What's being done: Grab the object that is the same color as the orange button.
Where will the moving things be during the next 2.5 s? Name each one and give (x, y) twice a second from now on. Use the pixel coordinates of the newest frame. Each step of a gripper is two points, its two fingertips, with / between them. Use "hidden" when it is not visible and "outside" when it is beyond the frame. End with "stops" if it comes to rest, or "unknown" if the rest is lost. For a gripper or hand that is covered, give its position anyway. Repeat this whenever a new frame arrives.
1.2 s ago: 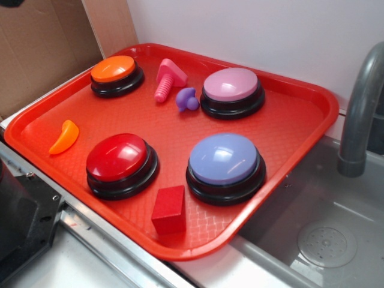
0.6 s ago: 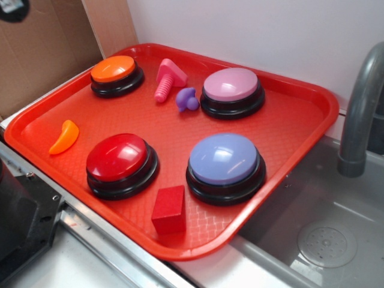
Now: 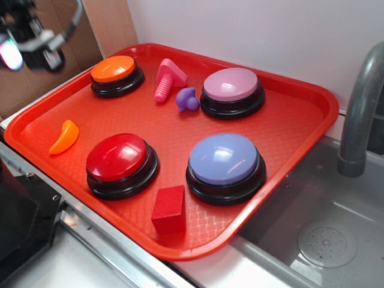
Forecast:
robot's right gripper: (19, 69)/(54, 71) (38, 125)/(74, 124) (46, 140)/(84, 141) (58, 146)/(83, 147) (61, 145)/(81, 146) (59, 130)/(80, 130)

